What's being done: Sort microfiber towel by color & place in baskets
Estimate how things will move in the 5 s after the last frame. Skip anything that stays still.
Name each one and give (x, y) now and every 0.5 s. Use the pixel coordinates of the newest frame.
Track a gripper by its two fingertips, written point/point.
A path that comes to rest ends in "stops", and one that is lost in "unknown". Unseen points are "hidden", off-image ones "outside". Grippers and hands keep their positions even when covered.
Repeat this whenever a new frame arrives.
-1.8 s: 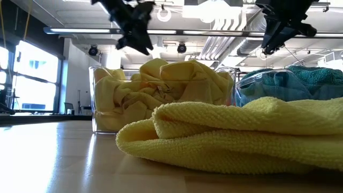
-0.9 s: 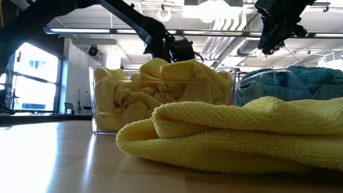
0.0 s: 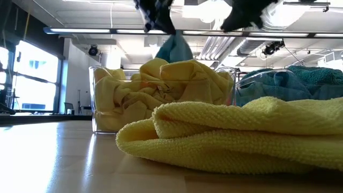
teal microfiber towel: (174, 67) (179, 55) (181, 45) (184, 43) (233, 41) (288, 42) (298, 62) (306, 80) (310, 88) (311, 87) (312, 76)
robot's left gripper: (175, 37)/(175, 37) (177, 20)/(177, 20) (169, 2)/(169, 2) (164, 6)/(165, 3) (132, 20)/(132, 15) (100, 42)/(101, 36) (99, 43)/(100, 37) (99, 42)/(100, 36) (98, 40)/(98, 34) stops
robot's right gripper: (222, 30)/(225, 33) (180, 11)/(185, 17) (168, 20)/(174, 26) (171, 23)/(171, 24) (214, 22)/(214, 22) (275, 33)/(275, 33) (296, 74)/(296, 74) (306, 118)/(306, 118) (291, 114)/(296, 115) (292, 108)/(301, 112) (295, 94)/(310, 100)

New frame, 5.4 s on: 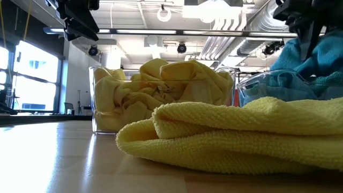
teal microfiber towel: (314, 59) (315, 70) (315, 79) (312, 72) (307, 64) (306, 63) (306, 64) (309, 74) (310, 79) (307, 72) (306, 71)
robot's right gripper: (304, 63)/(318, 66) (299, 84)/(312, 86) (299, 100)/(311, 100) (294, 96)/(307, 97) (283, 58)/(304, 60) (284, 48)/(304, 50) (277, 36)/(297, 39) (292, 84)/(294, 84) (286, 105)/(288, 105) (280, 54)/(292, 55) (251, 38)/(265, 43)

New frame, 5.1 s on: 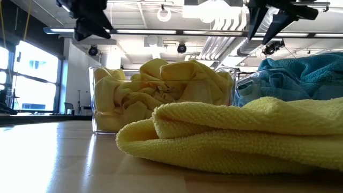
yellow microfiber towel: hidden hidden hidden hidden hidden hidden (156, 60) (149, 23) (153, 48) (156, 72) (166, 88)
clear basket of yellow towels: (163, 102) (163, 101) (163, 100) (162, 100) (163, 101) (163, 102) (163, 102) (163, 102) (163, 102) (170, 102) (183, 102)
clear basket of teal towels: (299, 103) (299, 103) (299, 102) (299, 101) (299, 103) (299, 103) (299, 103) (299, 103) (299, 103) (302, 103) (308, 104)
robot's left gripper: (110, 38)/(112, 32) (143, 57)/(146, 52) (171, 81)/(176, 78) (167, 118)/(173, 118) (159, 121)/(159, 121) (160, 89)/(160, 89) (155, 36)/(155, 36) outside (162, 27)/(162, 27) (163, 85)/(163, 85) (181, 121)/(188, 119)
robot's right gripper: (250, 40)/(263, 44) (252, 57)/(259, 57) (249, 66)/(253, 67) (249, 64)/(252, 66) (249, 65)/(252, 66) (249, 64)/(252, 66) (250, 65)/(253, 66) (260, 68)/(264, 70) (260, 65)/(264, 68) (263, 62)/(266, 65) (270, 63)/(271, 65)

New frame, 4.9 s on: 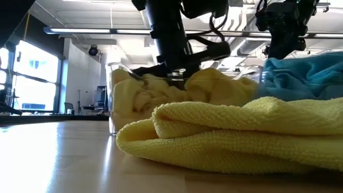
teal microfiber towel: (312, 71) (312, 71) (312, 71) (312, 71) (312, 71) (312, 71) (312, 71) (315, 66) (319, 60) (322, 58) (324, 56)
yellow microfiber towel: (167, 88) (160, 87) (158, 80) (160, 71) stops
yellow microfiber towel: (247, 136) (247, 136) (247, 136) (247, 136) (247, 136) (247, 136) (247, 136) (247, 136) (247, 138) (247, 141) (242, 112)
clear basket of yellow towels: (185, 102) (175, 102) stops
clear basket of teal towels: (308, 103) (309, 104) (309, 104) (309, 104) (309, 104) (309, 104) (309, 104) (310, 99) (312, 92) (315, 87) (314, 88)
robot's left gripper: (179, 122)/(184, 121) (164, 115)/(175, 114) (173, 96)/(183, 94) (173, 72)/(183, 69) (174, 38)/(182, 34) (147, 40)/(149, 40) (106, 30)/(106, 29) (84, 27)/(84, 26) (73, 45)/(73, 44) stops
robot's right gripper: (269, 63)/(271, 65) (271, 63)/(272, 66) (271, 63)/(272, 66) (270, 63)/(272, 66) (270, 63)/(271, 65) (250, 47)/(251, 48) (242, 19)/(242, 19) (263, 22)/(263, 23) (249, 97)/(286, 99) (238, 160)/(285, 154) (257, 96)/(263, 96)

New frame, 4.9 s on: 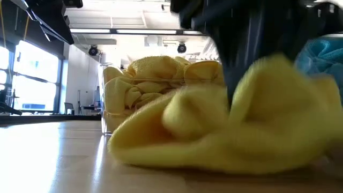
teal microfiber towel: (324, 56) hidden (315, 65) (314, 68) (321, 58) (325, 52) (324, 54) (318, 61) (315, 66) (312, 71) (312, 71)
yellow microfiber towel: (160, 71) (160, 71) (160, 67) (160, 66) (159, 72) (158, 90) (158, 88) (160, 78) stops
yellow microfiber towel: (241, 124) (236, 64) (196, 15) (168, 13) (164, 60) (161, 79) (160, 77) (161, 66) stops
clear basket of teal towels: (315, 87) (312, 91) (310, 98) (310, 101) (313, 88) (316, 82) (315, 84) (312, 92) (311, 98) (309, 104) (309, 104)
robot's right gripper: (252, 120)/(255, 120) (250, 47)/(251, 48) outside outside (176, 60)/(176, 60) (166, 100)/(171, 100) (161, 94)/(177, 95) (164, 40)/(180, 47) (182, 25)/(188, 28) (190, 36)/(190, 36) (187, 48)/(187, 48)

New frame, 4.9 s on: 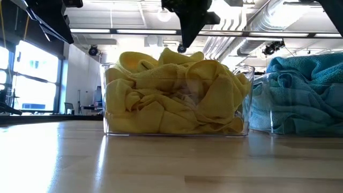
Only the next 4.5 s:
robot's left gripper: (73, 43)/(72, 42) (73, 44)/(72, 43) (74, 44)/(73, 43) (76, 45)/(76, 44) (77, 45)/(76, 44) (77, 45)/(76, 44) (77, 45)/(77, 44) (77, 45)/(77, 44) (91, 30)/(90, 29) (84, 19)/(83, 18)
robot's right gripper: (188, 47)/(188, 47) (185, 51)/(185, 51) (199, 50)/(199, 50) (234, 52)/(234, 52) (254, 50)/(254, 50) (267, 60)/(267, 60) (270, 51)/(270, 51) stops

